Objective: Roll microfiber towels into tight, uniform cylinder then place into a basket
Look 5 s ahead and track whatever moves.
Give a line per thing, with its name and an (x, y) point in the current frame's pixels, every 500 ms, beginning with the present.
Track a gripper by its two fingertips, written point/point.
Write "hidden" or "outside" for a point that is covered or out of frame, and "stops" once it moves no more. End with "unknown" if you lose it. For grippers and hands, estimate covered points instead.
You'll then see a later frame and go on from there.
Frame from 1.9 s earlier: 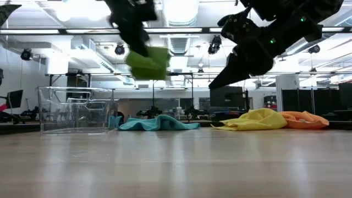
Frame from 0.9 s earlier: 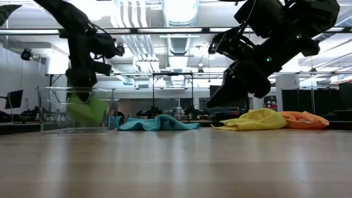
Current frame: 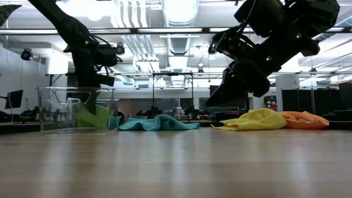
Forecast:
robot's left gripper: (95, 112)/(95, 113) (97, 115)/(96, 115) (96, 112)/(94, 116) (93, 108)/(92, 113) (88, 105)/(86, 110) (94, 91)/(94, 96) (134, 62)/(136, 64) (177, 36)/(180, 35) (167, 43)/(170, 39) (156, 52)/(158, 48) (156, 54)/(157, 50)
robot's right gripper: (206, 105)/(206, 105) (206, 104)/(206, 104) (204, 102)/(204, 102) (204, 102)/(204, 102) (204, 102)/(204, 102) (203, 100)/(203, 100) (200, 89)/(200, 89) (226, 72)/(228, 71) (217, 103)/(223, 103) (214, 117)/(221, 115) (215, 124)/(222, 121)

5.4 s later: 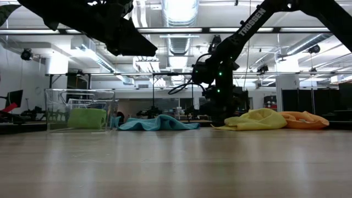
yellow towel: (255, 120) (252, 117) (236, 98) (234, 91) (246, 98) stops
robot's left gripper: (156, 54)/(157, 51) (155, 55)/(156, 53) (154, 58)/(156, 57) (172, 67)/(176, 69) (175, 75)/(177, 75) (195, 120)/(198, 122) (192, 126)/(194, 130) (201, 132)/(202, 138) (186, 128)/(186, 128) (190, 103)/(190, 103) (207, 120)/(209, 123)
robot's right gripper: (222, 125)/(228, 121) (225, 116)/(225, 116) (226, 51)/(226, 51) (227, 39)/(227, 39) (231, 48)/(231, 48) (230, 44)/(230, 44) (230, 45)/(230, 45) (226, 41)/(226, 41) (228, 42)/(228, 42) (228, 38)/(228, 38) (226, 39)/(226, 39)

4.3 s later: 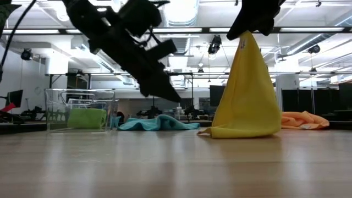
yellow towel: (246, 96) (246, 96) (246, 96) (246, 96) (232, 101) (203, 80) (196, 65) (192, 61) (190, 68) (205, 83) (209, 92)
robot's left gripper: (181, 101)/(181, 101) (200, 119)/(201, 121) (201, 128)/(203, 131) (204, 138)/(205, 139) (184, 98)/(184, 98) (159, 33)/(159, 33) (152, 8)/(152, 8) outside outside (110, 34)/(110, 34) (89, 58)/(89, 58)
robot's right gripper: (228, 38)/(229, 38) (226, 38)/(226, 38) (227, 40)/(227, 40) (226, 39)/(226, 39) (230, 41)/(230, 41) (233, 35)/(233, 35) (237, 32)/(237, 32) (235, 5)/(235, 5) outside (304, 38)/(304, 38) (327, 47)/(327, 47)

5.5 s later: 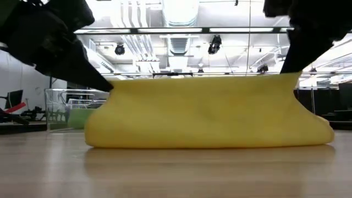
yellow towel: (206, 114) (197, 110) (199, 105) (200, 113) (203, 118) (199, 120) (192, 125) (189, 130) (189, 130) stops
robot's left gripper: (111, 89)/(111, 89) (112, 59)/(112, 59) (136, 49)/(136, 49) (127, 75)/(127, 75) (126, 96)/(126, 96) (123, 97)/(123, 97) (125, 110)/(125, 110) (128, 112)/(128, 112) (133, 107)/(136, 111) (136, 74)/(143, 79) (157, 56)/(161, 55)
robot's right gripper: (280, 83)/(280, 83) (275, 84)/(275, 84) (273, 83)/(273, 83) (260, 88)/(260, 88) (259, 96)/(259, 96) (256, 102)/(256, 102) (255, 104)/(255, 104) (256, 109)/(256, 109) (253, 108)/(254, 108) (253, 96)/(258, 94) (247, 114)/(252, 115)

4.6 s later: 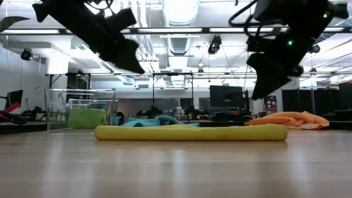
robot's left gripper: (138, 68)/(145, 72) (157, 57)/(161, 56) (157, 59)/(160, 58) (156, 60)/(159, 59) stops
robot's right gripper: (253, 101)/(258, 100) (246, 119)/(251, 120) (244, 127)/(250, 128) (244, 126)/(250, 127) (245, 127)/(251, 128) (248, 127)/(248, 127) (247, 126)/(248, 127) (246, 127)/(252, 128) (246, 129)/(251, 129) (246, 129)/(247, 129) (244, 125)/(244, 125)

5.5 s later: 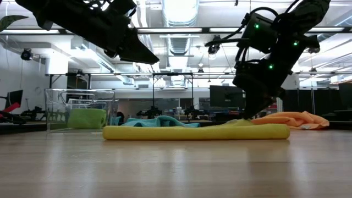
yellow towel: (197, 131) (203, 131) (206, 132) (206, 132) (206, 132) (206, 132) (206, 132) (214, 133) (224, 133) (234, 134) (225, 133)
robot's left gripper: (155, 62)/(158, 61) (155, 62)/(158, 61) (155, 62)/(158, 62) (151, 66)/(157, 66) (154, 106)/(157, 108) (156, 111)/(156, 111) (154, 112)/(154, 112) (150, 115)/(150, 115) (161, 104)/(161, 104) (156, 139)/(156, 139) (142, 130)/(142, 130)
robot's right gripper: (245, 118)/(245, 118) (247, 118)/(247, 118) (247, 117)/(249, 117) (242, 108)/(252, 106) (242, 109)/(251, 108) (224, 101)/(225, 102) (203, 130)/(203, 130) (224, 143)/(224, 143) (227, 139)/(227, 139) stops

